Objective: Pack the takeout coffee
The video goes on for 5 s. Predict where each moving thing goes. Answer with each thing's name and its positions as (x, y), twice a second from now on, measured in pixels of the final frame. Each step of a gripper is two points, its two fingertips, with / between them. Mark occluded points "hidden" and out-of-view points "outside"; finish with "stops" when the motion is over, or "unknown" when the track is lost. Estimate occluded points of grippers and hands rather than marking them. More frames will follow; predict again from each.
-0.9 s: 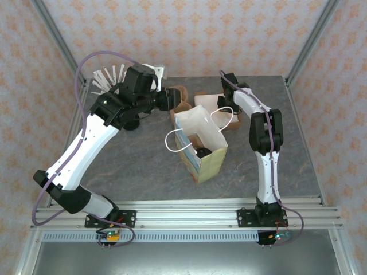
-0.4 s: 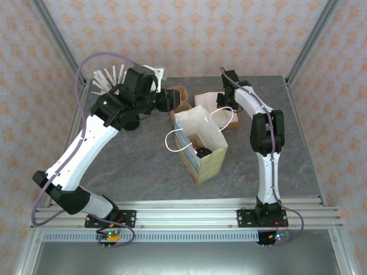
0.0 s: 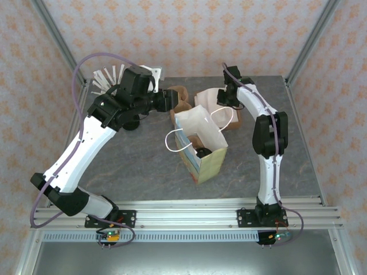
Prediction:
white paper napkin: (217, 105) (222, 91) (220, 98) (217, 106) (210, 117) (207, 120) (205, 126) (204, 129) stops
robot's left gripper: (165, 96)/(176, 96) (163, 96)/(175, 97) (157, 104)/(168, 105) (150, 110)/(162, 111) (148, 111)/(160, 112) (148, 111)/(160, 112) (149, 111)/(161, 112) (145, 114)/(159, 114) (111, 124)/(134, 118) (100, 132)/(121, 126) (107, 133)/(128, 130)
robot's right gripper: (222, 104)/(223, 104) (230, 88)/(231, 89) (253, 77)/(254, 78) (228, 106)/(230, 106) (222, 115)/(223, 115) (216, 120)/(218, 119) (200, 129)/(207, 125) (204, 122)/(217, 116) (263, 100)/(290, 107) (256, 132)/(275, 138) (251, 127)/(271, 133)

